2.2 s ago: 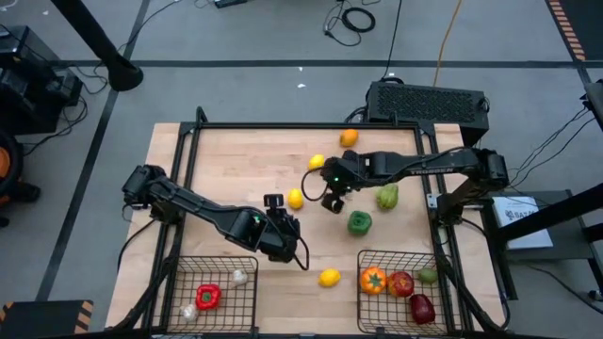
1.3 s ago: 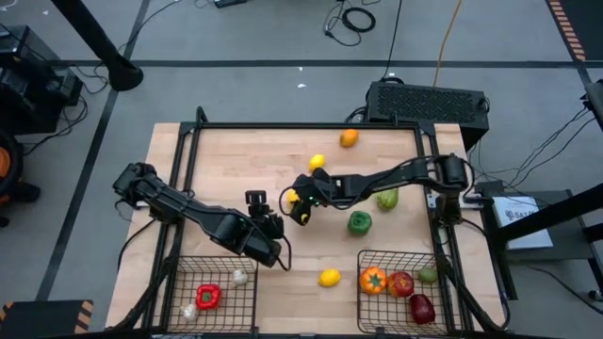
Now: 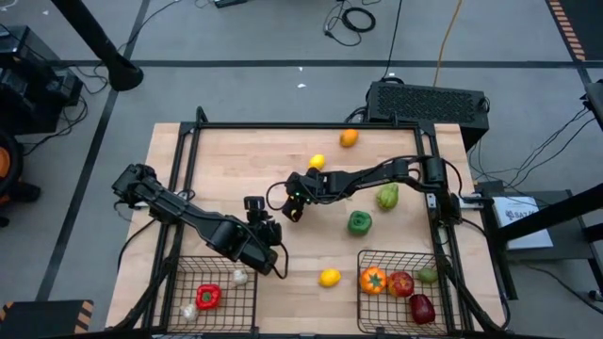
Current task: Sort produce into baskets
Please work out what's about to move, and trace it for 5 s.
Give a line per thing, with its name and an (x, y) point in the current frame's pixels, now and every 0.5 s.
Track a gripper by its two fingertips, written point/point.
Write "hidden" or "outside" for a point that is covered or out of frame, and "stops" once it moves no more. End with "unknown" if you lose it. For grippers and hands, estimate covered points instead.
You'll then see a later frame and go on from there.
yellow lemon: hidden hidden hidden hidden (345, 216) (383, 259) (394, 286) (394, 305) (388, 311) stops
robot's left gripper: (272, 216)/(273, 227) (272, 216)/(273, 227) (272, 216)/(273, 227) (272, 216)/(273, 227) (271, 216)/(272, 227) (271, 216)/(272, 227) (273, 212)/(274, 223) (276, 209)/(277, 220) (282, 213)/(282, 224) (287, 208)/(288, 219) (294, 202)/(296, 213)
robot's right gripper: (289, 202)/(296, 191) (287, 203)/(297, 189) (292, 202)/(303, 188) (296, 203)/(303, 193) (327, 225)/(331, 213) (385, 264)/(390, 249) (400, 306)/(404, 289) (408, 313)/(414, 293) (390, 294)/(397, 273) (347, 221)/(356, 201) (348, 189)/(358, 172)

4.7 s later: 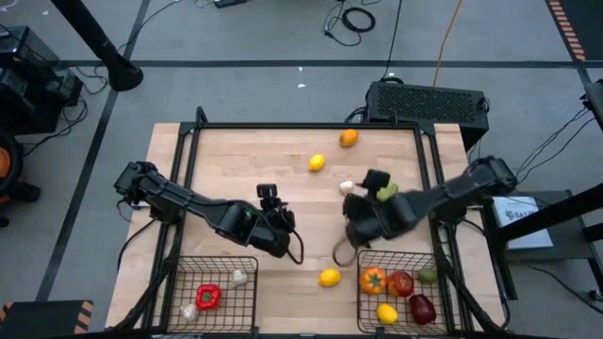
white garlic bulb: (347, 189) hidden (347, 189) (347, 189) hidden hidden hidden hidden (279, 224) (262, 248) (249, 269)
robot's left gripper: (287, 203)/(289, 214) (294, 202)/(297, 213) (293, 207)/(294, 218) (292, 207)/(292, 219) (291, 209)/(292, 221) (290, 209)/(291, 221) (290, 209)/(291, 221) (287, 209)/(288, 220) (252, 210)/(256, 222) (236, 213)/(241, 225) (237, 207)/(243, 219)
robot's right gripper: (350, 205)/(357, 185) (345, 187)/(356, 172) (340, 184)/(355, 174) (339, 193)/(354, 181) (339, 195)/(354, 184) (339, 200)/(353, 190) (339, 199)/(347, 192) (322, 198)/(330, 190) (274, 231)/(277, 218) (256, 263)/(256, 249) (240, 281)/(240, 266)

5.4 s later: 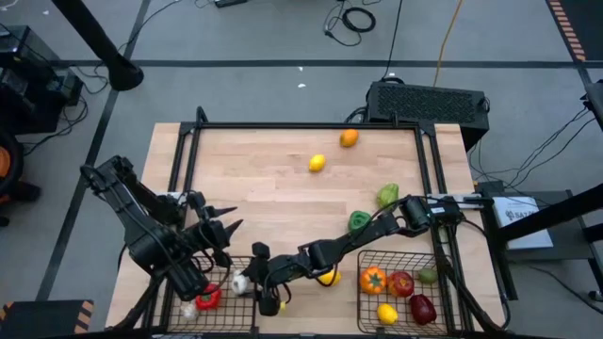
green bell pepper: (359, 223) hidden hidden hidden hidden (360, 225) (360, 225) (351, 225) (315, 225) (288, 233) (276, 233)
robot's left gripper: (237, 208)/(242, 220) (237, 207)/(242, 219) (240, 200)/(246, 212) (242, 193)/(248, 204) (242, 193)/(249, 204) (242, 193)/(249, 204) (242, 193)/(249, 204) (243, 193)/(250, 205) (252, 204)/(259, 216) (245, 225)/(255, 245) (250, 226)/(262, 251)
robot's right gripper: (238, 294)/(237, 278) (248, 300)/(244, 276) (322, 217)/(328, 196) (344, 202)/(352, 187) (351, 222)/(355, 206) (354, 220)/(356, 208) (355, 217)/(357, 211) (351, 214)/(351, 214) (315, 217)/(315, 217) (295, 225)/(295, 224) (284, 222)/(284, 222)

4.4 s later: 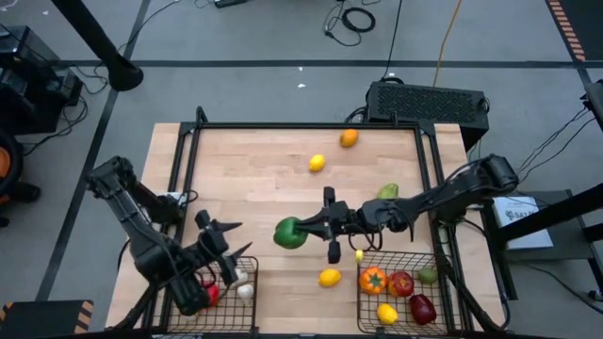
green bell pepper: (290, 234) (278, 233) (280, 234) (289, 237) stops
robot's left gripper: (244, 223)/(253, 241) (249, 227)/(261, 252) (253, 222)/(265, 246) (259, 224)/(269, 247) (265, 223)/(274, 246) (266, 223)/(270, 246) (281, 224)/(280, 241) (280, 226)/(279, 239) (281, 229)/(280, 236) stops
robot's right gripper: (297, 225)/(297, 225) (288, 222)/(288, 221) (283, 228)/(283, 227) (284, 233)/(284, 232) (284, 236)/(284, 231) (299, 237)/(300, 226) (324, 250)/(323, 238) stops

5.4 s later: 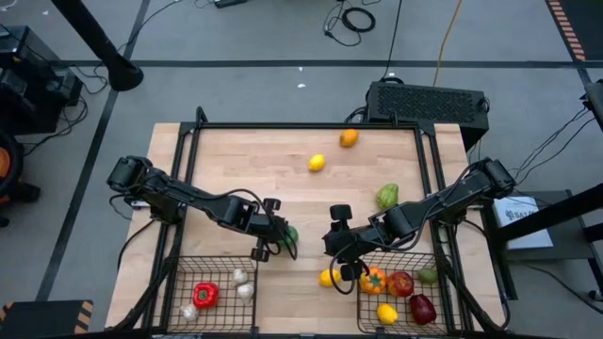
green bell pepper: (285, 236) (260, 255) (237, 277) (232, 302) (230, 312) (224, 313) stops
robot's left gripper: (281, 233)/(280, 234) (267, 238)/(267, 239) (228, 275)/(228, 276) (226, 295)/(226, 297) (227, 308)/(226, 312) (229, 304)/(226, 314) (257, 276)/(255, 285) (275, 215)/(276, 223) stops
robot's right gripper: (325, 252)/(323, 240) (325, 252)/(323, 240) (326, 252)/(324, 240) (326, 252)/(324, 240) (326, 252)/(324, 240) (326, 252)/(324, 240) (326, 241)/(326, 229) (361, 189)/(365, 180) (397, 173)/(396, 159) (412, 188)/(408, 171) (397, 206)/(395, 190)

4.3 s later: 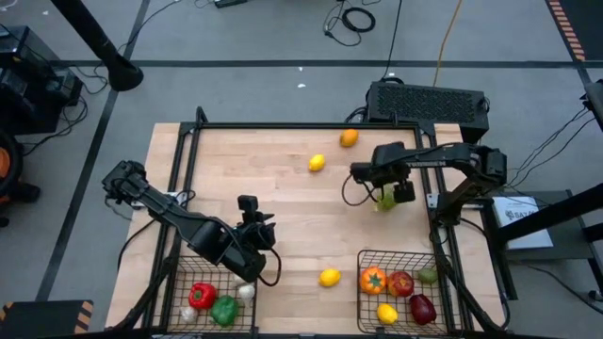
light green chayote: (387, 197) hidden hidden hidden hidden hidden hidden (352, 214) (321, 214) (278, 243) (243, 273)
robot's left gripper: (274, 214)/(275, 223) (274, 214)/(275, 222) (274, 214)/(275, 222) (274, 215)/(274, 223) (273, 217)/(273, 225) (273, 217)/(273, 225) (273, 217)/(273, 226) (273, 217)/(273, 226) (247, 207)/(249, 216) (232, 210)/(235, 218) (231, 210)/(234, 218)
robot's right gripper: (408, 180)/(404, 164) (401, 198)/(398, 181) (386, 217)/(386, 200) (385, 205)/(385, 188) (378, 212)/(381, 193) (378, 213)/(381, 196) (372, 217)/(375, 202) (366, 225)/(368, 212) (322, 219)/(322, 203) (281, 256)/(278, 237) (239, 290)/(236, 271)

